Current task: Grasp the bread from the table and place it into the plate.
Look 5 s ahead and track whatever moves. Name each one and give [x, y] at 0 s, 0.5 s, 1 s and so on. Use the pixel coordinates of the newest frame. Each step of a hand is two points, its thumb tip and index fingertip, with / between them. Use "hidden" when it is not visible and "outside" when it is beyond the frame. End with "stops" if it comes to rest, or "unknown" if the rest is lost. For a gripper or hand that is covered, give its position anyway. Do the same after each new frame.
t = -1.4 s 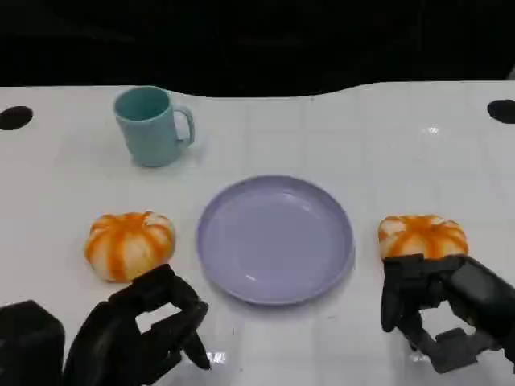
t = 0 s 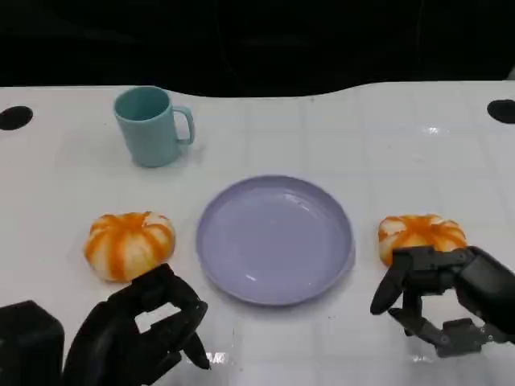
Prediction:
orange-striped bread roll: [423, 249] [423, 249] [423, 249] [423, 249] [423, 249] [423, 249] [420, 245] [417, 242] [416, 239] [413, 222] [398, 192]
right black robot hand: [390, 311]/[375, 311] [413, 308]/[384, 275] [436, 305]/[393, 238] [453, 301]/[399, 210] [447, 291]/[389, 215] [440, 281]/[380, 219] [431, 274]/[380, 221] [423, 267]/[379, 224] [418, 261]/[380, 222] [413, 249]/[381, 204] [398, 227]/[370, 176]

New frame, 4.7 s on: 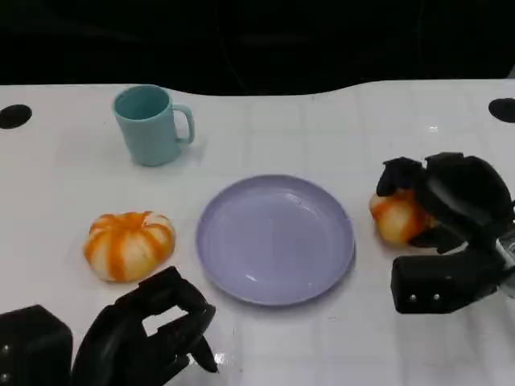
orange-striped bread roll: [410, 212] [390, 179] [335, 191] [299, 208] [273, 236] [248, 257] stops
right black robot hand: [410, 242]/[381, 193] [389, 216]/[362, 165] [339, 230]/[309, 180] [306, 246]/[271, 198] [294, 259]/[253, 205] [296, 258]/[252, 194] [317, 259]/[274, 188] [345, 285]/[305, 235] [375, 318]/[338, 295] [394, 335]/[362, 332] [397, 331]/[372, 335]

